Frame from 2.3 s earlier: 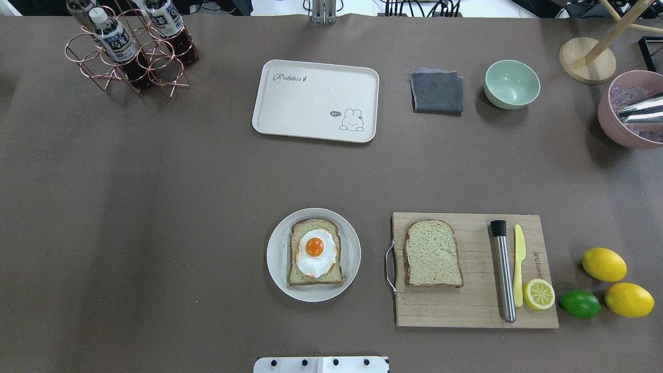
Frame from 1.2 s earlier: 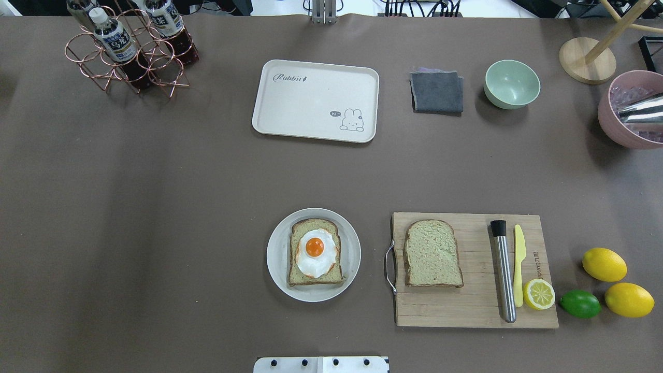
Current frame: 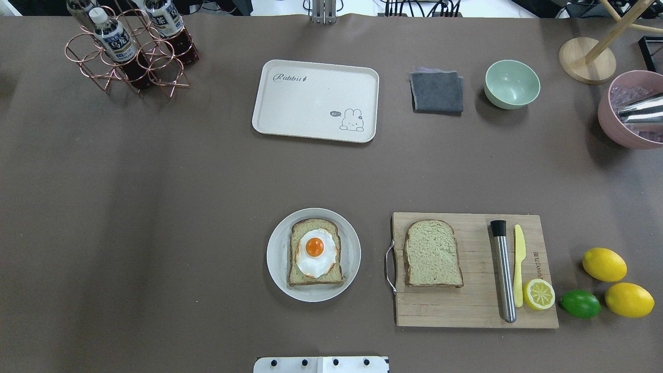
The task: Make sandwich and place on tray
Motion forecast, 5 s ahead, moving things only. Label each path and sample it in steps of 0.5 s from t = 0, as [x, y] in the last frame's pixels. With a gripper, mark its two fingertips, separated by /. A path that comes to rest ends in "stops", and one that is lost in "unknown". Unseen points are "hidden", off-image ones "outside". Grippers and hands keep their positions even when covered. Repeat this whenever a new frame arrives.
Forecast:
robot's left gripper: outside outside outside outside outside outside [4, 76]/[33, 82] [91, 107]/[124, 112] [162, 145]/[196, 150] [190, 156]/[225, 162] [193, 154]/[228, 159]
robot's right gripper: outside outside outside outside outside outside outside [585, 138]/[628, 138] [498, 162]/[540, 168] [450, 205]/[489, 212] [442, 223]/[472, 229]

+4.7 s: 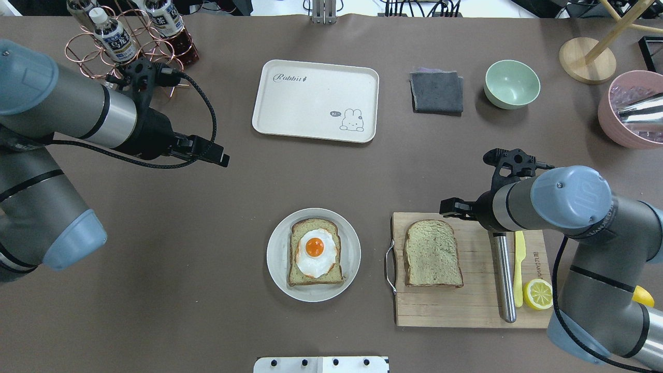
plain bread slice: [432, 254] [432, 254] [432, 254] [432, 254] [432, 251] [433, 244] [431, 237] [421, 227] [389, 229] [342, 250] [316, 259]
robot's right gripper: [445, 213]/[482, 220] [444, 227]/[466, 232] [448, 233]/[459, 235] [446, 236]/[459, 238] [447, 237]/[455, 238] [448, 234]/[450, 235] [455, 215]/[457, 215] [450, 202]/[451, 202] [409, 207]/[411, 208] [363, 232]/[365, 232] [333, 239]/[335, 239]

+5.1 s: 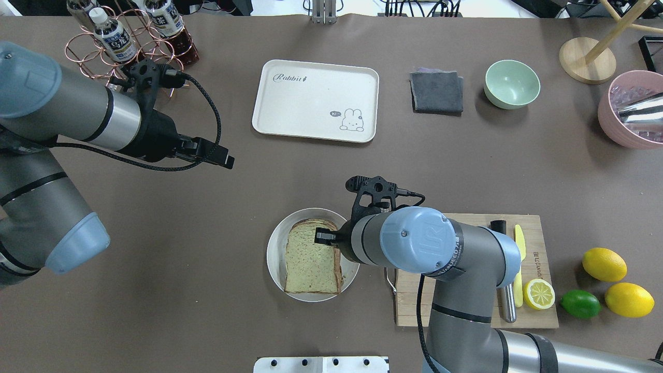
plain bread slice: [312, 259] [312, 253] [313, 247] stops
robot's left gripper: [197, 157]/[232, 163] [199, 157]/[234, 162] [202, 155]/[237, 160] [203, 154]/[238, 159] [203, 155]/[239, 160] [209, 154]/[244, 159] [231, 152]/[266, 158] [221, 170]/[255, 174] [236, 194]/[272, 196] [243, 221]/[279, 223] [254, 241]/[284, 243]
robot's right gripper: [329, 237]/[331, 238] [325, 220]/[327, 221] [333, 220]/[335, 220] [334, 226]/[336, 226] [326, 224]/[341, 226] [341, 191]/[379, 198] [393, 158]/[433, 165] [480, 137]/[521, 138] [632, 143]/outside outside outside

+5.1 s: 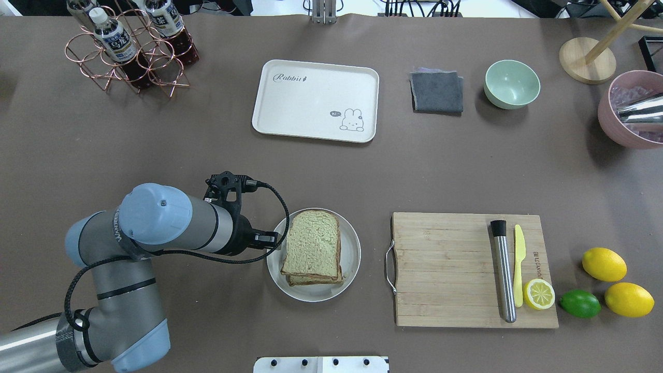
plain bread slice: [312, 245] [312, 245] [312, 245] [312, 245] [314, 242] [316, 234] [317, 227] [312, 171] [313, 110] [316, 90] [318, 85]
round white plate: [314, 255] [314, 255] [314, 255] [315, 255] [316, 251] [317, 241] [318, 230] [311, 175] [310, 115] [313, 94] [314, 90]
bread slice with egg topping: [315, 253] [315, 253] [315, 253] [316, 253] [317, 249] [319, 239] [320, 228] [313, 174] [312, 115] [315, 95] [316, 90]
robot's left gripper: [256, 242]/[281, 244] [255, 245]/[273, 247] [261, 250]/[277, 252] [266, 254]/[277, 255] [274, 256]/[281, 257] [278, 249]/[279, 249] [274, 213]/[275, 213] [263, 153]/[264, 153] [272, 105]/[272, 105] [274, 84]/[275, 84] [275, 83]/[278, 83]

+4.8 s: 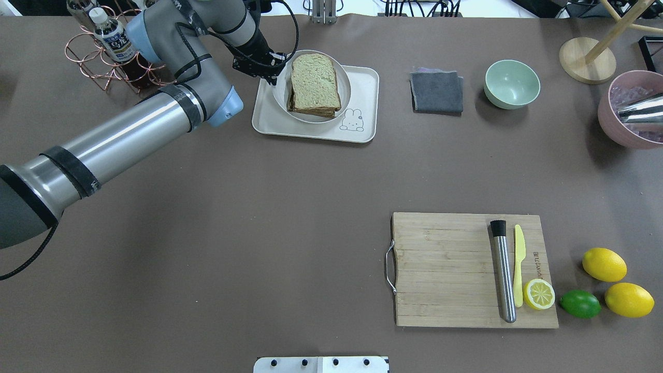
robot's left gripper: [273, 84]/[274, 84] [273, 78]/[286, 77] [250, 76]/[282, 75] [207, 103]/[243, 103] [95, 128]/[131, 134] outside outside outside outside outside outside

